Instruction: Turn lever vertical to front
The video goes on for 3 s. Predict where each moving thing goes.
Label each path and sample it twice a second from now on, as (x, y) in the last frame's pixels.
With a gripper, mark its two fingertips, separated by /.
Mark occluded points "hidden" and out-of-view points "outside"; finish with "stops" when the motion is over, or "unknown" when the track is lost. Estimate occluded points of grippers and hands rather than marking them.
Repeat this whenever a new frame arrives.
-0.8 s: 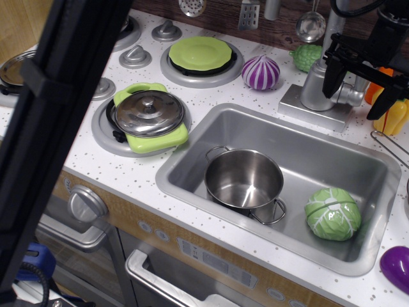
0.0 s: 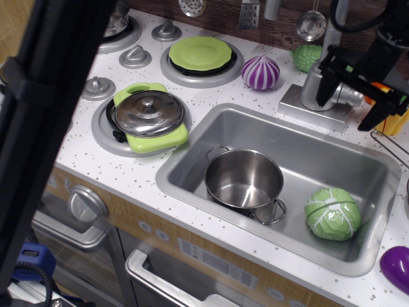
silver faucet lever: (362, 77) (362, 77) (362, 77) (362, 78) (362, 79) (358, 88) (352, 102)
black gripper: (320, 105)/(360, 129) (334, 80)/(373, 104) (347, 55)/(387, 78) (354, 52)/(388, 71) (355, 62)/(380, 75) (358, 85)/(376, 93) (364, 115)/(372, 119)

